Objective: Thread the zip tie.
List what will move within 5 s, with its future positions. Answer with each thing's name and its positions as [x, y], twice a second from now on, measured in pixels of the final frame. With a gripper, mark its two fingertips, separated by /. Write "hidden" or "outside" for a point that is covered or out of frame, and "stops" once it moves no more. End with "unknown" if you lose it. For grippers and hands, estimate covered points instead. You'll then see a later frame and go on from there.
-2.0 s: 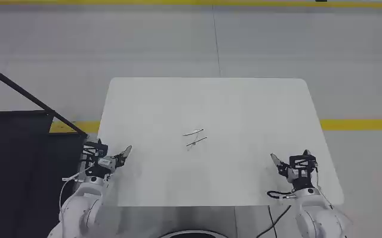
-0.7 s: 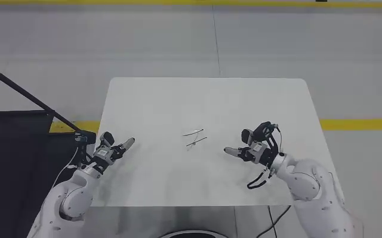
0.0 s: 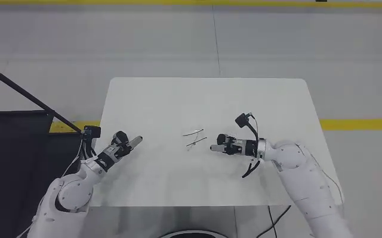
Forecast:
black zip tie: [196, 142] [196, 142] [196, 142] [196, 142] [197, 140] [199, 138] [198, 144] [196, 157] [192, 165] [188, 166] [187, 167]
robot's left gripper: [123, 134]/[142, 138] [123, 135]/[141, 138] [123, 135]/[141, 138] [123, 135]/[141, 138] [123, 135]/[141, 138] [123, 135]/[141, 138] [129, 135]/[145, 141] [153, 137]/[158, 153] [157, 139]/[161, 156] [175, 150]/[177, 177] [181, 159]/[182, 173]
robot's right gripper: [211, 148]/[219, 140] [206, 142]/[215, 138] [205, 138]/[210, 137] [204, 136]/[208, 135] [204, 136]/[206, 136] [204, 136]/[205, 136] [210, 136]/[210, 135] [203, 155]/[203, 155] [201, 160]/[201, 159] [195, 160]/[195, 160] [194, 160]/[194, 160]

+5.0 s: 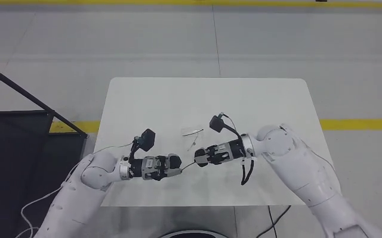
black zip tie: [187, 167] [184, 167] [184, 167] [184, 168] [181, 161] [180, 159] [181, 159] [183, 160] stops
robot's left gripper: [181, 159]/[182, 173] [185, 162]/[186, 171] [187, 164]/[187, 169] [188, 167]/[188, 167] [185, 160]/[185, 160] [185, 156]/[185, 157] [186, 156]/[186, 156] [186, 156]/[186, 157] [184, 152]/[186, 164] [187, 155]/[188, 163] [188, 159]/[188, 160]
robot's right gripper: [194, 160]/[194, 160] [192, 161]/[192, 160] [192, 160]/[192, 160] [191, 160]/[191, 160] [194, 161]/[195, 148] [188, 155]/[189, 149] [189, 150]/[189, 148] [190, 148]/[190, 148] [189, 152]/[189, 152] [186, 154]/[186, 154] [186, 154]/[186, 154]

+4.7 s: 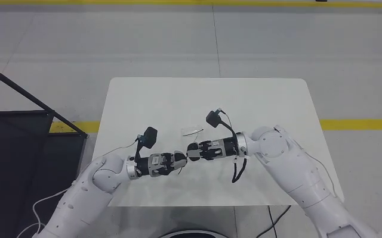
black zip tie: [184, 162] [184, 161] [179, 150] [180, 147] [182, 146] [182, 145] [182, 145] [182, 146] [182, 146] [178, 145] [173, 150]
robot's left gripper: [187, 158]/[188, 161] [188, 159]/[188, 159] [182, 145]/[182, 145] [182, 138]/[182, 138] [185, 139]/[185, 139] [185, 139]/[185, 139] [185, 137]/[186, 142] [185, 138]/[186, 141] [185, 139]/[186, 140] [182, 137]/[182, 137] [175, 142]/[175, 142]
robot's right gripper: [186, 153]/[186, 153] [186, 154]/[186, 154] [192, 160]/[194, 147] [187, 161]/[189, 149] [182, 158]/[184, 150] [181, 155]/[181, 154] [181, 155]/[181, 155] [181, 156]/[181, 156] [182, 156]/[182, 156] [184, 157]/[186, 149] [198, 140]/[208, 135]

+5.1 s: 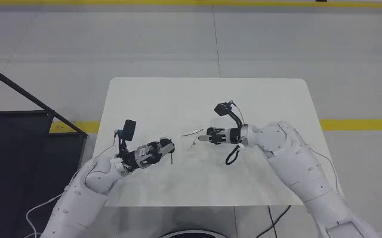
black zip tie: [172, 152] [171, 152] [171, 152] [171, 152] [173, 150] [176, 149] [180, 147] [184, 145] [186, 144] stops
black zip tie: [193, 133] [193, 133] [193, 133] [193, 132] [196, 126] [201, 126] [206, 128] [211, 130] [212, 133] [211, 136] [208, 138]
robot's left gripper: [174, 143]/[174, 143] [174, 143]/[174, 144] [174, 143]/[174, 144] [174, 143]/[174, 144] [175, 143]/[175, 144] [179, 136]/[179, 137] [180, 137]/[181, 138] [186, 138]/[186, 139] [185, 136]/[185, 137] [188, 137]/[188, 137] [190, 137]/[190, 138]
robot's right gripper: [199, 138]/[208, 134] [201, 129]/[208, 127] [199, 128]/[206, 126] [200, 128]/[202, 127] [204, 121]/[204, 121] [219, 125]/[219, 125] [224, 128]/[224, 128] [224, 128]/[224, 128] [226, 135]/[226, 135] [223, 135]/[223, 135] [217, 138]/[217, 138]

